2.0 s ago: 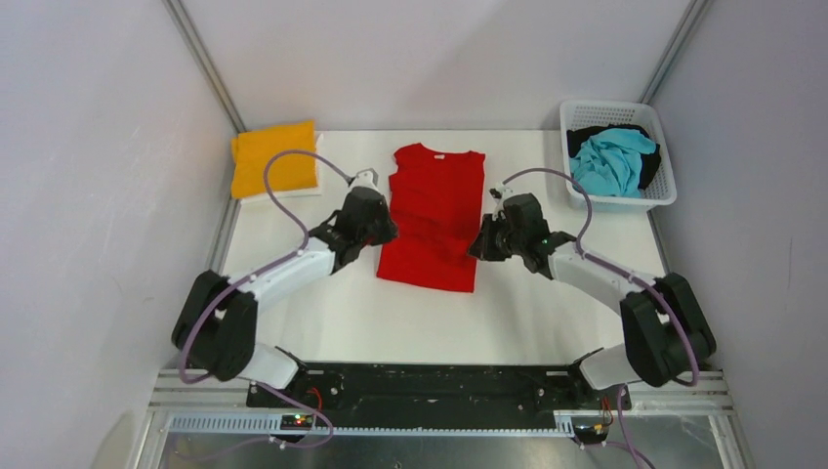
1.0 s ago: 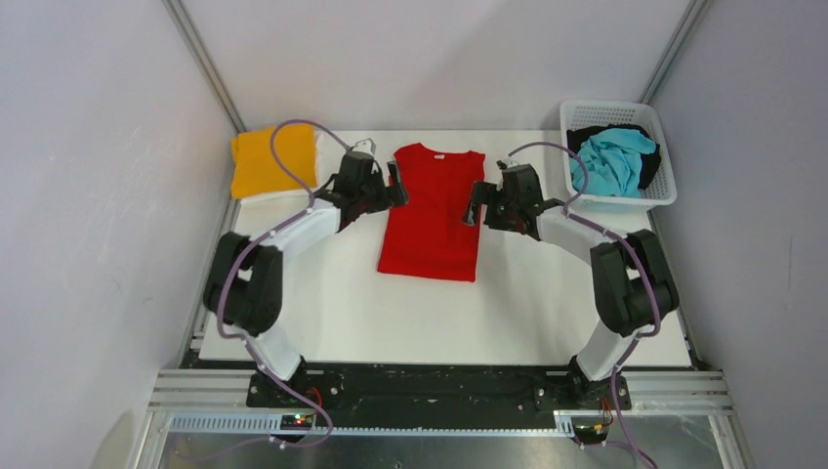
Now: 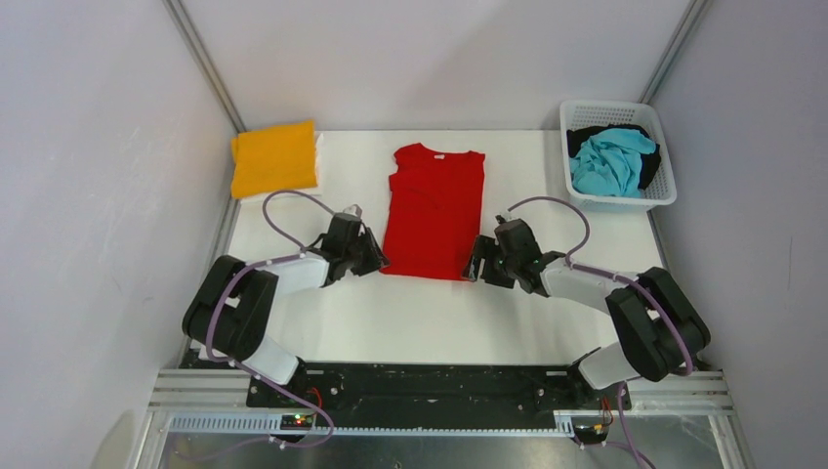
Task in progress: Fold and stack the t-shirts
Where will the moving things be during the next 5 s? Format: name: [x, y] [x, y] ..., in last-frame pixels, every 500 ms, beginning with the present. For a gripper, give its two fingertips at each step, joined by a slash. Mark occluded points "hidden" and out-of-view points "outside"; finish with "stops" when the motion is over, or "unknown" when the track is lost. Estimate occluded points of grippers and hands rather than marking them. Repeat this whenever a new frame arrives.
red t-shirt: [433, 214] [432, 215] [427, 224] [427, 263] [430, 270] [430, 263] [431, 256] [432, 254] [432, 254] [433, 247] [433, 245]
robot's left gripper: [382, 265]/[388, 262] [382, 267]/[382, 267] [376, 276]/[376, 276] [364, 308]/[364, 308] [370, 272]/[370, 272] [374, 225]/[374, 225] [384, 205]/[384, 205] [370, 197]/[401, 187] [397, 202]/[425, 193] [396, 212]/[421, 201] [374, 211]/[402, 199]
robot's right gripper: [462, 274]/[485, 279] [460, 275]/[474, 279] [460, 288]/[460, 289] [462, 345]/[462, 345] [474, 312]/[474, 312] [476, 259]/[476, 260] [476, 235]/[476, 235] [474, 209]/[497, 224] [441, 213]/[461, 225] [446, 198]/[464, 214] [468, 190]/[494, 202]

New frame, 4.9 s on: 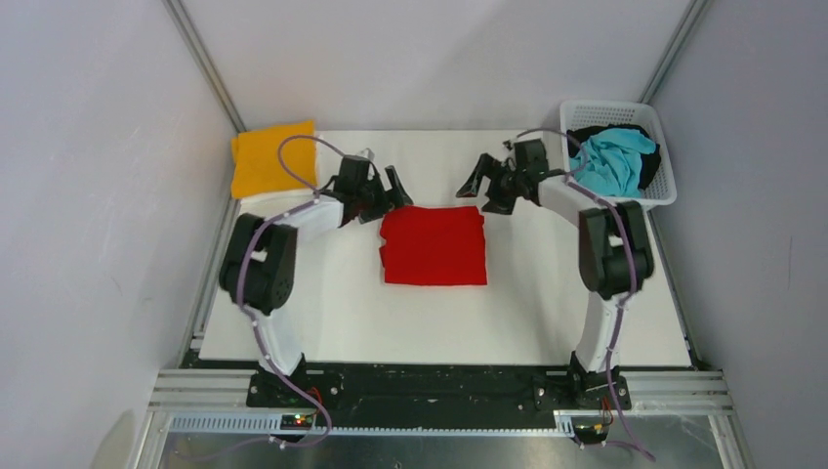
red t-shirt: [433, 245] [433, 245] [433, 245] [443, 250] [374, 203] [306, 154] [295, 128] [296, 126] [289, 151] [274, 155] [271, 159]
robot's left gripper: [383, 213]/[411, 202] [351, 224]/[381, 211] [388, 236]/[410, 228] [413, 235]/[413, 235] [350, 177]/[350, 177] [297, 123]/[297, 123] [285, 99]/[285, 99] [286, 94]/[286, 94] [275, 115]/[275, 115] [250, 128]/[250, 128] [231, 130]/[265, 126]
robot's right gripper: [459, 194]/[482, 208] [524, 216]/[551, 232] [526, 225]/[551, 241] [528, 227]/[554, 242] [528, 229]/[554, 243] stops

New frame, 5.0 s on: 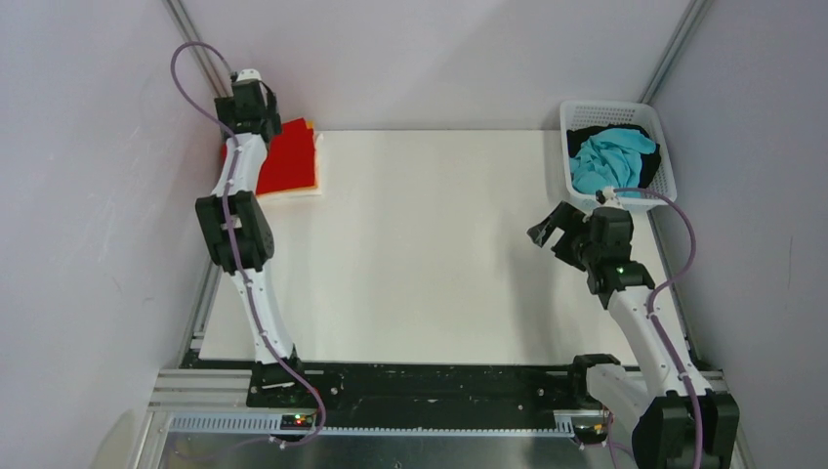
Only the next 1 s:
robot's left gripper: [232, 130]/[266, 126] [296, 138]/[334, 128] [330, 273]/[365, 269]
robot's right gripper: [531, 231]/[559, 247] [535, 246]/[563, 263] [535, 257]/[561, 273]

